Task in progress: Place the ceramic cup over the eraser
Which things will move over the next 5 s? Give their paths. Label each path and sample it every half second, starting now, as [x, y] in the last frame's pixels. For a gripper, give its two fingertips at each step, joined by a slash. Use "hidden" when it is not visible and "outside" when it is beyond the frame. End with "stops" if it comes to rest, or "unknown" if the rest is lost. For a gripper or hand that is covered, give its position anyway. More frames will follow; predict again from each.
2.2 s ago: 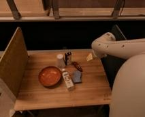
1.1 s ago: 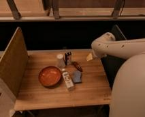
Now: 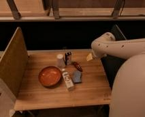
robot's right gripper: [102, 56]/[87, 61] [90, 45]/[78, 55] [76, 46]/[68, 57] [76, 46]/[68, 58] [68, 45]/[62, 57] [63, 50]/[59, 62] [60, 53]/[56, 63] [61, 54]/[57, 64] [62, 55]/[57, 64] [61, 59]/[58, 66] [59, 60]/[58, 62]

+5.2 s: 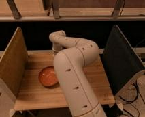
white ceramic cup: hidden hidden [59, 49] [65, 46] [68, 49] [70, 52] [70, 52] [69, 51] [67, 55] [67, 59] [68, 59]
robot's right gripper: [57, 59]/[57, 60] [55, 55]/[55, 56] [60, 46]/[59, 47] [66, 43]/[66, 43] [69, 48]/[69, 49] [71, 51]/[71, 52] [70, 50]/[70, 51] [70, 50]/[69, 50] [67, 54]/[67, 54] [67, 58]/[67, 58] [69, 56]/[66, 60]

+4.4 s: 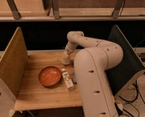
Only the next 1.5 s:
robot's right gripper: [67, 58]/[66, 58] [68, 57]/[66, 60] [69, 54]/[63, 62] [70, 53]/[63, 63]

